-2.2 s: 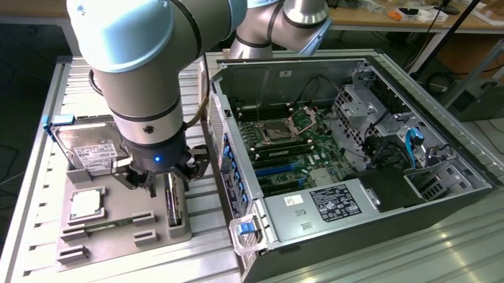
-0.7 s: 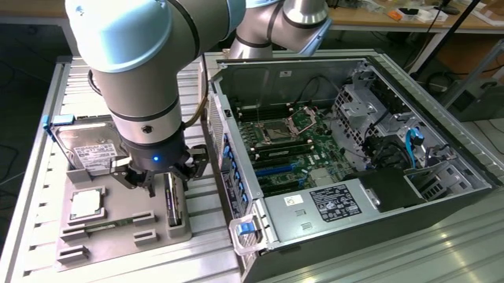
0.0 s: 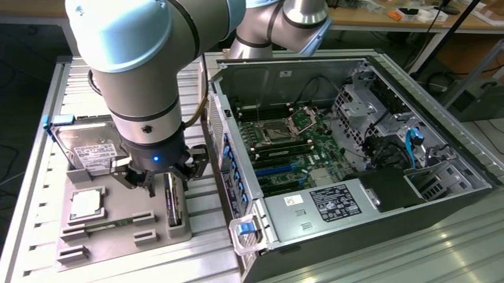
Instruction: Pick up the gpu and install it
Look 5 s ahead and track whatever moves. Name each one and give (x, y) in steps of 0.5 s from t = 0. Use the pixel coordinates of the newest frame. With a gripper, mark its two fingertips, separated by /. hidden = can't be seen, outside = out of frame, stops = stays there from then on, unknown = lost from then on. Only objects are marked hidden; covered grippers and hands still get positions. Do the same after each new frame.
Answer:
gripper: (184, 185)/(155, 191) (183, 186)/(156, 190) (178, 187)/(161, 190) (179, 187)/(162, 190) (176, 188)/(166, 189) (176, 187)/(166, 189) (175, 184)/(165, 186) (175, 183)/(165, 185) (175, 181)/(165, 183) (174, 178)/(164, 180) (174, 177)/(164, 179)

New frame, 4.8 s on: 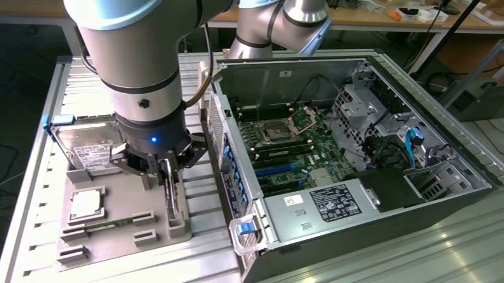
black graphics card: (169, 186) (169, 186) (169, 185) (169, 184) (169, 182) (168, 180) (168, 178) (167, 176) (166, 173) (166, 171) (165, 169)
gripper: (174, 177)/(164, 179) (174, 177)/(164, 179) (174, 176)/(164, 178) (174, 175)/(163, 177) (174, 172)/(163, 174) (173, 170)/(162, 172) (173, 167)/(162, 169) (173, 165)/(161, 167) (172, 163)/(161, 165) (172, 161)/(161, 163) (172, 158)/(160, 160)

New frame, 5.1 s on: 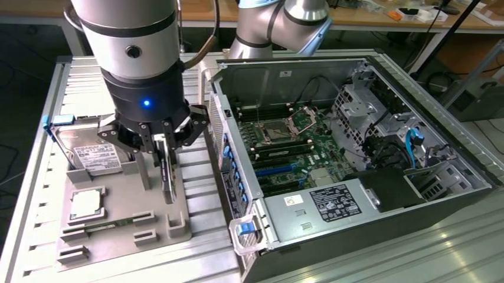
black graphics card: (165, 169) (165, 166) (164, 162) (164, 159) (163, 156) (162, 151) (162, 147) (161, 142) (160, 137) (159, 131) (158, 127)
gripper: (172, 158)/(160, 160) (171, 155)/(159, 156) (171, 151)/(159, 153) (170, 148)/(158, 149) (170, 144)/(157, 146) (169, 140)/(156, 142) (168, 135)/(155, 137) (168, 130)/(154, 132) (167, 126)/(153, 127) (167, 121)/(152, 122) (166, 116)/(152, 118)

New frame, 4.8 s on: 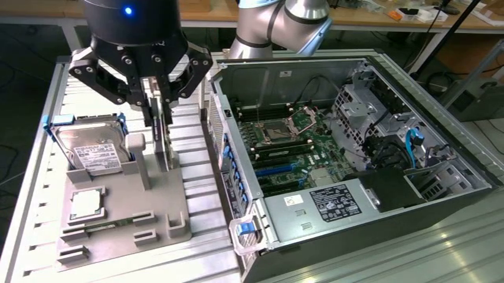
black graphics card: (158, 128) (158, 124) (157, 121) (157, 117) (156, 113) (164, 111) (173, 110) (183, 109) (193, 108) (202, 106) (211, 105)
gripper: (166, 118)/(152, 120) (166, 114)/(151, 115) (165, 107)/(150, 108) (164, 102)/(149, 103) (164, 100)/(148, 102) (167, 100)/(151, 101) (175, 99)/(160, 101) (189, 98)/(174, 99) (198, 97)/(183, 99) (207, 96)/(193, 98) (216, 96)/(202, 97)

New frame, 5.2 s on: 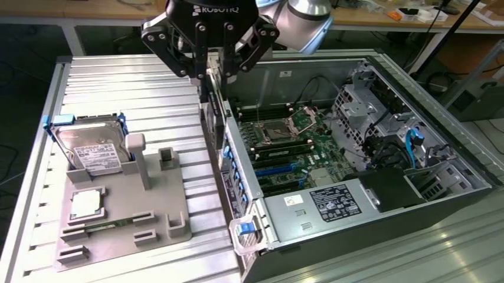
black graphics card: (214, 105) (224, 103) (234, 102) (244, 101) (251, 100) (260, 99) (269, 99) (277, 98) (285, 97) (292, 96) (298, 96)
gripper: (219, 95)/(206, 97) (229, 94)/(215, 96) (238, 94)/(225, 95) (247, 93)/(234, 94) (254, 92)/(242, 93) (263, 92)/(250, 93) (272, 91)/(260, 92) (281, 90)/(269, 91) (289, 90)/(278, 91) (296, 89)/(285, 90) (304, 88)/(293, 89)

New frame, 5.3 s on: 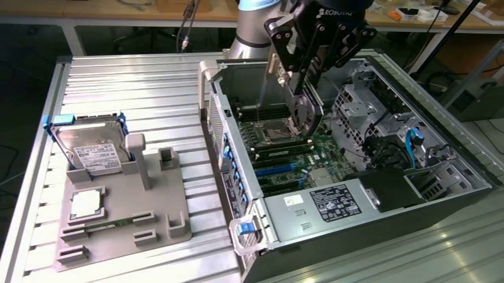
black graphics card: (302, 95) (307, 94) (313, 93) (320, 92) (326, 92) (333, 91) (335, 90) (336, 90) (337, 90) (339, 89) (342, 89)
gripper: (307, 88)/(296, 89) (313, 88)/(302, 89) (319, 87)/(308, 88) (324, 87)/(314, 88) (332, 86)/(321, 87) (339, 86)/(329, 87) (342, 85)/(332, 86) (342, 85)/(332, 86) (342, 85)/(332, 86) (346, 85)/(336, 86) (348, 85)/(338, 86)

